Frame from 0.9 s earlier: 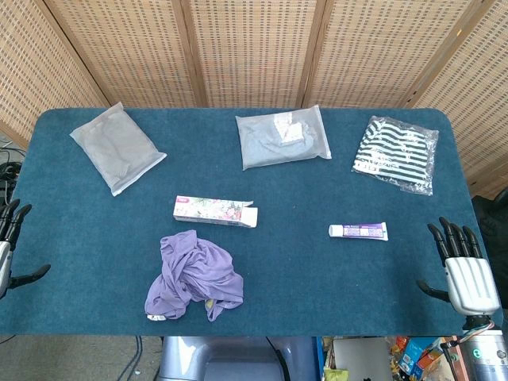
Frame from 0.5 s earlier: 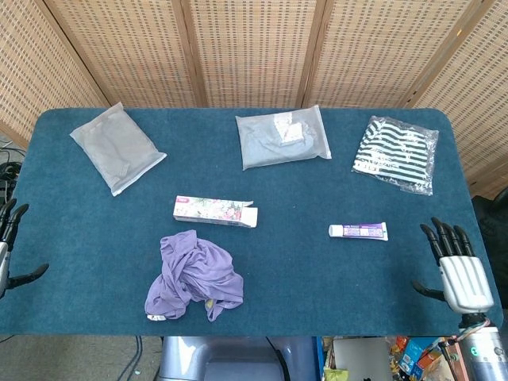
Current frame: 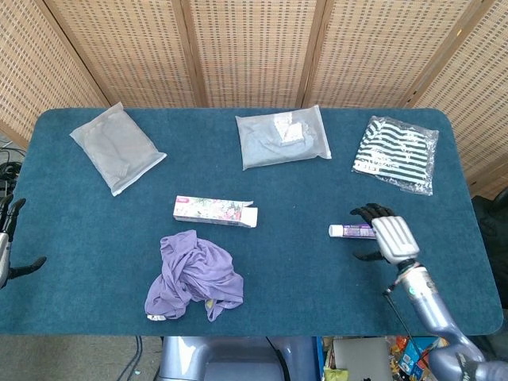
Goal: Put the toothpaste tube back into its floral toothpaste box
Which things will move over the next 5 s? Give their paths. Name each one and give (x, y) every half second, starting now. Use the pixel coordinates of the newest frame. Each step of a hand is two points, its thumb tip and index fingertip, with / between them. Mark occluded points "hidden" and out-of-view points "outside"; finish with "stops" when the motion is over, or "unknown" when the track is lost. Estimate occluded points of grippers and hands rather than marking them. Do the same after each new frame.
purple toothpaste tube: (358, 231) (358, 231) (358, 231) (358, 231) (359, 232) (360, 229) (365, 227) (366, 224) (371, 221) (370, 217) (362, 195)
floral toothpaste box: (214, 211) (214, 211) (214, 211) (214, 211) (214, 211) (214, 211) (214, 211) (214, 211) (214, 211) (223, 206) (248, 194)
left robot hand: (46, 258)/(25, 199) (48, 255)/(29, 197) (47, 255)/(27, 197) (46, 254)/(27, 196) (47, 253)/(27, 196) (66, 239)/(61, 181) (130, 223)/(144, 171) (180, 222)/(201, 177) (210, 226)/(230, 188) (220, 219)/(229, 190) (248, 210)/(254, 177)
right robot hand: (354, 254)/(350, 213) (351, 241)/(348, 216) (350, 241)/(348, 218) (353, 241)/(351, 220) (361, 241)/(357, 222) (362, 237)/(360, 218) (366, 234)/(364, 215) (367, 231)/(364, 212) (371, 229)/(368, 210) (371, 225)/(367, 205) (365, 204)/(356, 181)

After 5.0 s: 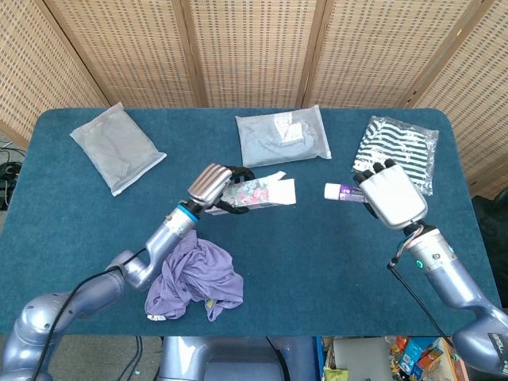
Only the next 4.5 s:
purple toothpaste tube: (362, 195) (354, 178) (341, 180) (337, 177) (337, 174) (334, 173) (325, 174) hidden hidden hidden
floral toothpaste box: (248, 194) (279, 190) (281, 187) (278, 184) (278, 181) (280, 183) (284, 185) (283, 185) (244, 203) (229, 219)
left robot hand: (248, 210)/(254, 177) (279, 208)/(280, 175) (283, 204)/(284, 170) (280, 201)/(282, 165) (279, 199)/(281, 162) (282, 200)/(285, 163) (287, 201)/(289, 165) (284, 202)/(286, 166) (242, 217)/(252, 186) (225, 231)/(243, 198)
right robot hand: (365, 204)/(356, 181) (356, 186)/(344, 163) (338, 189)/(326, 167) (325, 185)/(312, 166) (319, 182)/(307, 164) (317, 181)/(306, 163) (312, 179)/(298, 152) (333, 168)/(312, 119) (398, 182)/(377, 122) (409, 197)/(391, 137)

